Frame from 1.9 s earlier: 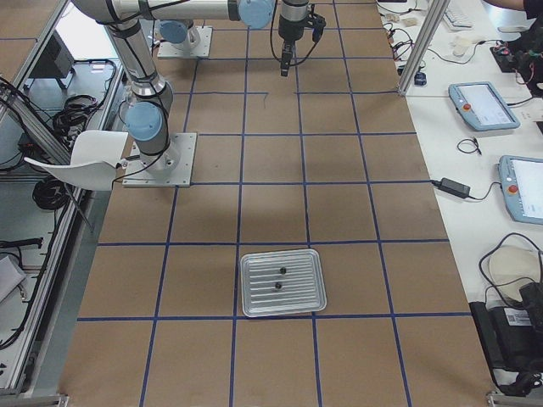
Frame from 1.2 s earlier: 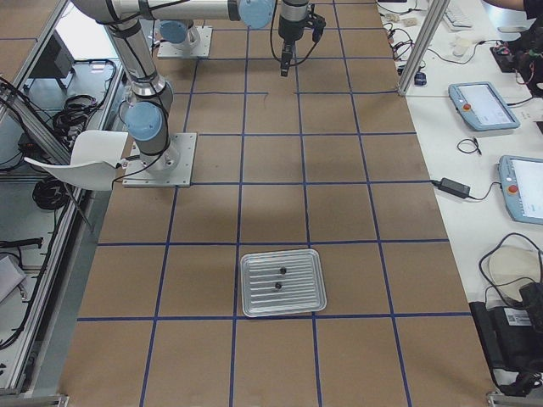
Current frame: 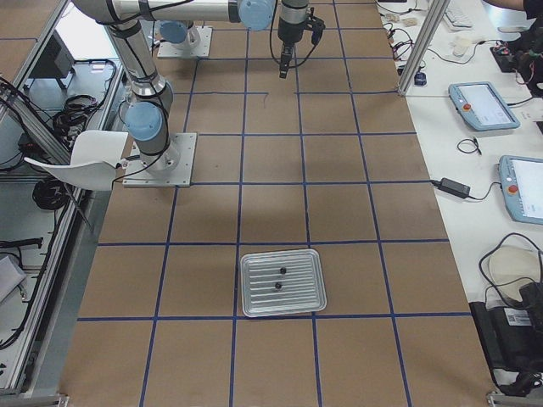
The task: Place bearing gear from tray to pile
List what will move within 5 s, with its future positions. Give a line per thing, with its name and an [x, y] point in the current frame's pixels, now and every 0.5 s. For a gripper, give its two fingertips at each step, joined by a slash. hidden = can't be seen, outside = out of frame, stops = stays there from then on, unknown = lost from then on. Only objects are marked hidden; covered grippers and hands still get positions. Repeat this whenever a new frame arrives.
robot's right gripper: [286, 60]/[283, 77] [287, 63]/[283, 80] [291, 84]/[284, 101] [289, 124]/[282, 144] [294, 198]/[293, 222] [288, 246]/[291, 272] [284, 256]/[287, 280] [284, 259]/[286, 280] [284, 263]/[285, 278] [284, 266]/[285, 276] [285, 266]/[286, 273]

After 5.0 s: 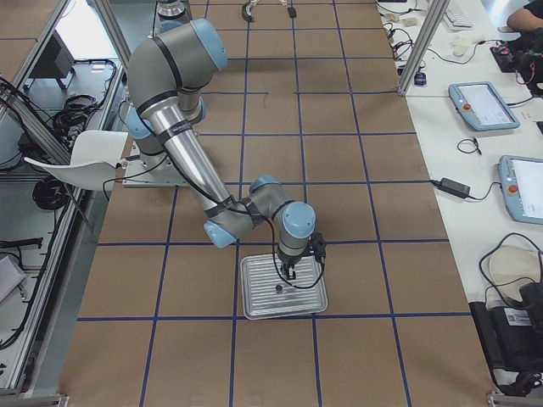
small black bearing gear: hidden hidden [322, 120] [310, 110] [287, 92] hidden hidden hidden hidden hidden [281, 92]
robot's left gripper: outside outside outside outside outside outside outside [293, 30]/[295, 42] [289, 64]/[290, 76] [285, 74]/[285, 88] [281, 78]/[282, 92]
robot's right gripper: [285, 266]/[286, 273] [305, 232]/[306, 238] [327, 150]/[327, 155] [307, 92]/[306, 96] [286, 86]/[285, 89] [283, 84]/[282, 88] [305, 83]/[300, 98] [314, 120]/[308, 138] [299, 153]/[291, 174] [297, 185]/[291, 208] [297, 231]/[292, 256]

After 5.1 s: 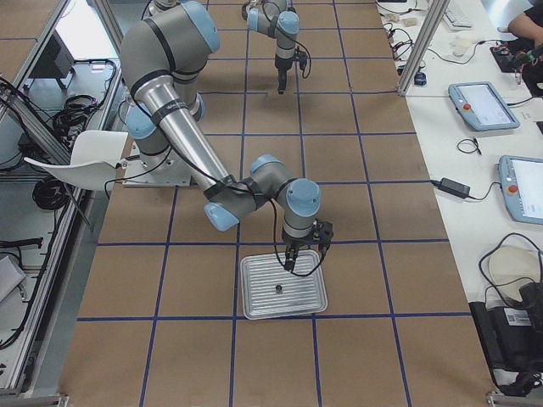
small black bearing gear: [281, 92] [280, 92] [285, 78] [288, 66] hidden hidden hidden [279, 14] stops
small black bearing gear: [278, 288] [278, 288] hidden hidden hidden hidden hidden [319, 160] [306, 124] [290, 85] [284, 85]
robot's left gripper: [281, 79]/[281, 92] [280, 82]/[281, 92] [281, 85]/[281, 89] [292, 49]/[293, 52] [289, 8]/[288, 11] [282, 3]/[282, 6] [281, 3]/[280, 8] outside outside outside/[300, 2] [298, 10]/[299, 17]
robot's right gripper: [294, 241]/[290, 266] [290, 265]/[284, 290] [282, 274]/[277, 296] [280, 276]/[275, 296] [278, 283]/[276, 292] [278, 282]/[276, 289] [287, 258]/[285, 264] [319, 171]/[317, 176] [311, 100]/[309, 104] [291, 80]/[289, 83] [285, 79]/[283, 83]

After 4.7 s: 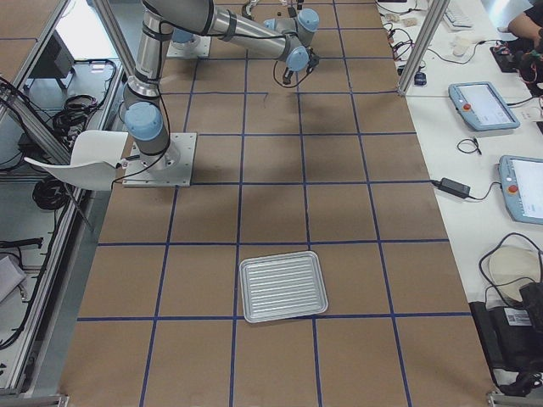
robot's left gripper: [300, 2]/[301, 9] [296, 15]/[297, 23] [291, 28]/[291, 36] [288, 55]/[289, 63] [283, 78]/[284, 87] [282, 81]/[283, 90] [279, 83]/[280, 91] [282, 83]/[282, 87] [289, 46]/[289, 50] [286, 6]/[285, 9] [285, 7]/[284, 10]
robot's right gripper: [287, 79]/[285, 83] [283, 79]/[280, 83] [301, 76]/[293, 88] [312, 82]/[305, 99] [302, 80]/[296, 97] [297, 68]/[293, 85] [294, 64]/[291, 81] stops

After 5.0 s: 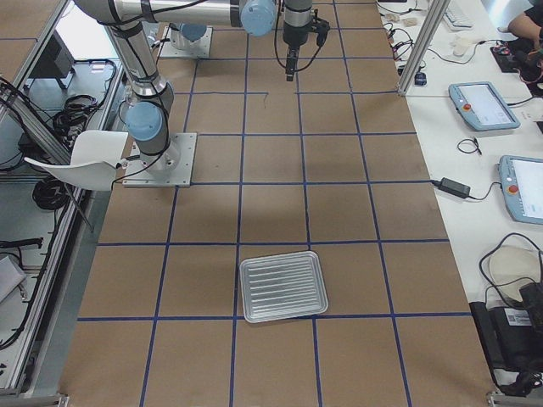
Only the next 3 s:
robot's left gripper: [285, 7]/[285, 10] [284, 11]/[283, 13] [286, 2]/[284, 11] outside outside outside outside

